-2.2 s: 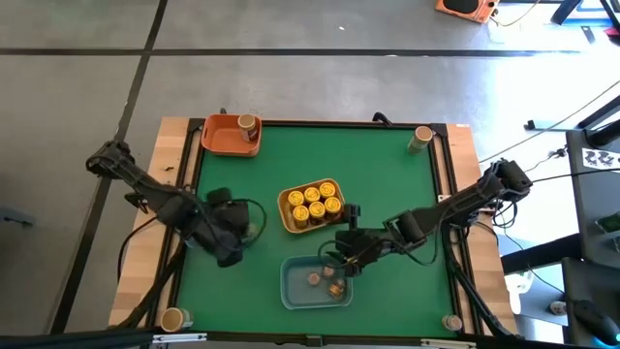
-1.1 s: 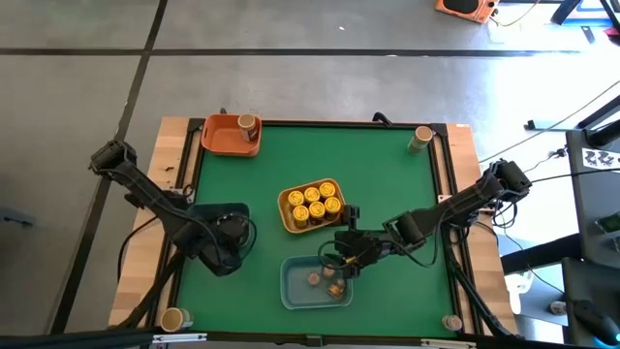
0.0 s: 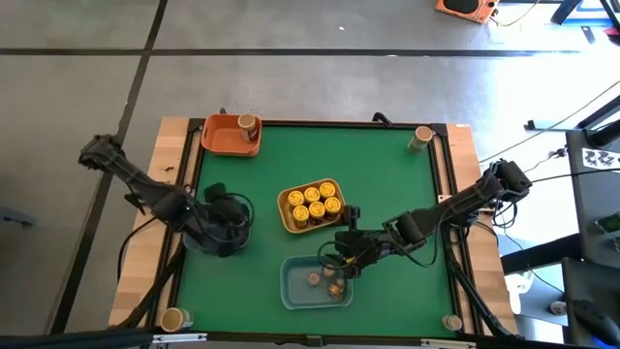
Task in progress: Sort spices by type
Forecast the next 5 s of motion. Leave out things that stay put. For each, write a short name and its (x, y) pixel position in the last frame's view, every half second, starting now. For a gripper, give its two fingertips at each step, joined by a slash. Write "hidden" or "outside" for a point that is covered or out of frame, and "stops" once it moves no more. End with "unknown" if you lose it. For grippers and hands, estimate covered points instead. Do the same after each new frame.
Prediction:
large spice jar with tan lid: (176, 319) (176, 319) (176, 319) hidden hidden hidden hidden hidden (214, 273) (245, 181) hidden
robot's left gripper: (243, 209)/(248, 228) (259, 241)/(256, 264) (213, 282)/(215, 305) (208, 296)/(210, 322) (186, 305)/(192, 335) (175, 302)/(179, 333) (173, 305)/(176, 334) (175, 306)/(179, 326) (203, 266)/(212, 285) (233, 178)/(244, 195) (217, 128)/(231, 141)
robot's right gripper: (326, 254)/(326, 228) (330, 253)/(330, 227) (332, 251)/(332, 225) (334, 247)/(335, 222) (333, 242)/(336, 218) (332, 239)/(335, 215) (332, 240)/(335, 215) (333, 246)/(335, 221) (346, 232)/(349, 209) (364, 215)/(369, 193) (370, 210)/(375, 189)

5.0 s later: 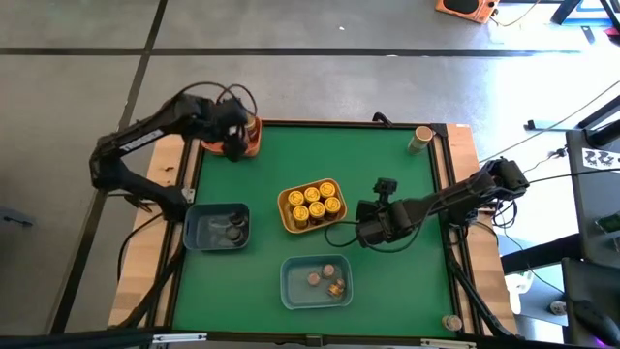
robot's left gripper: (217, 128)/(231, 141) (222, 130)/(236, 139) (226, 131)/(239, 141) (228, 129)/(242, 141) (226, 119)/(241, 133) (234, 127)/(248, 142) (239, 136)/(251, 152) (241, 139)/(253, 156) (244, 143)/(255, 161) stops
robot's right gripper: (370, 210)/(375, 189) (374, 197)/(379, 177) (372, 193)/(376, 173) (370, 194)/(374, 174) (370, 186)/(375, 165) (395, 138)/(413, 122) (411, 130)/(432, 122) (414, 131)/(432, 125) (416, 137)/(433, 129) stops

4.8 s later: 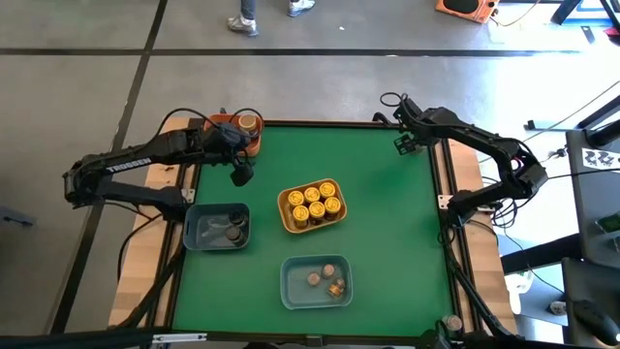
large spice jar with tan lid: (419, 140) (418, 139) (409, 142) (400, 145) (399, 146) (399, 146) (391, 147) (385, 149) (378, 156) (371, 163) (365, 165)
robot's right gripper: (414, 142)/(430, 134) (413, 142)/(429, 134) (404, 145)/(419, 136) (392, 146)/(406, 135) (395, 145)/(409, 135) (398, 147)/(412, 137) (393, 148)/(407, 139) (386, 150)/(400, 141) (368, 159)/(380, 148) (367, 163)/(382, 157) (361, 167)/(376, 161)

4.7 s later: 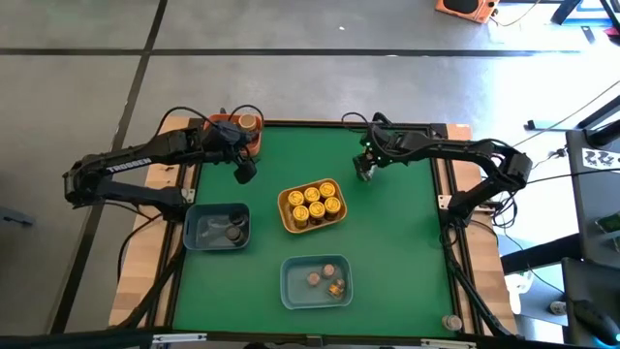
large spice jar with tan lid: (368, 166) (363, 164) (358, 162) (351, 160) (339, 159) (327, 159) (324, 160) (321, 163) (314, 165) (307, 163) (304, 159)
robot's left gripper: (249, 141)/(260, 159) (249, 142)/(260, 159) (249, 142)/(261, 159) (257, 145)/(267, 164) (271, 153)/(279, 173) (285, 153)/(293, 172) (293, 139)/(302, 156) (297, 142)/(305, 163) stops
robot's right gripper: (363, 162)/(378, 157) (361, 169)/(376, 163) (362, 169)/(373, 160) (344, 165)/(353, 154) (334, 158)/(342, 147) (322, 165)/(327, 152) (321, 165)/(326, 151) (319, 170)/(323, 155) (309, 175)/(311, 158) (305, 174)/(307, 156) (302, 169)/(305, 152)

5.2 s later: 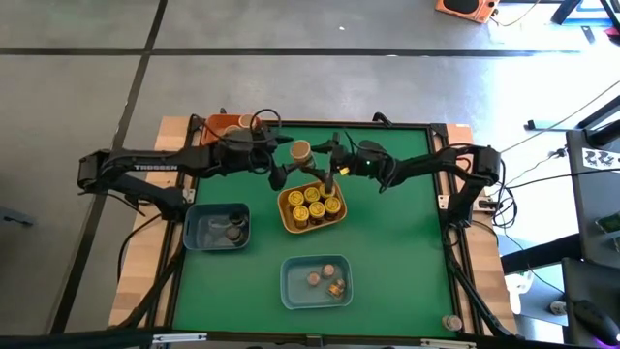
large spice jar with tan lid: (303, 157) (301, 159) (295, 160) (286, 154) (240, 121) (221, 112) (220, 124) stops
robot's left gripper: (294, 139)/(303, 162) (294, 138)/(303, 161) (297, 142)/(304, 166) (293, 145)/(297, 162) (233, 107)/(249, 118) (211, 98)/(229, 103) (213, 112)/(230, 115) (212, 112)/(229, 113) (213, 114)/(230, 116) (213, 116)/(231, 119) (227, 113)/(244, 120)
robot's right gripper: (301, 166)/(305, 149) (301, 171)/(303, 153) (297, 173)/(298, 155) (298, 173)/(299, 153) (301, 168)/(306, 149) (304, 176)/(309, 159) (306, 181)/(310, 164) (306, 182)/(310, 166) (305, 189)/(307, 172) (305, 191)/(307, 173) (307, 183)/(309, 164)

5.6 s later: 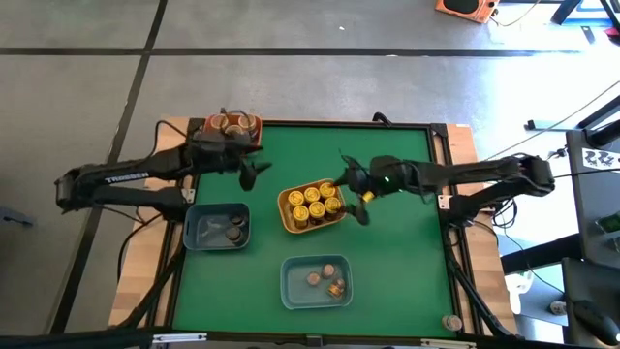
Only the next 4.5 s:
small spice jar with copper lid: (451, 322) (451, 322) (451, 322) hidden hidden hidden hidden hidden (335, 289) (317, 282)
robot's left gripper: (263, 148)/(271, 163) (288, 196)/(288, 216) (301, 240)/(297, 260) (303, 254)/(299, 274) (303, 254)/(299, 273) (303, 255)/(299, 274) (303, 254)/(299, 274) (301, 255)/(298, 276) (295, 251)/(292, 272) (283, 244)/(281, 266)
robot's right gripper: (329, 209)/(327, 188) (358, 255)/(354, 233) (390, 308)/(386, 289) (434, 323)/(437, 306) (451, 328)/(454, 311) (455, 330)/(457, 313) (451, 326)/(452, 313) (404, 316)/(405, 303) (350, 302)/(350, 288) (331, 302)/(329, 289)

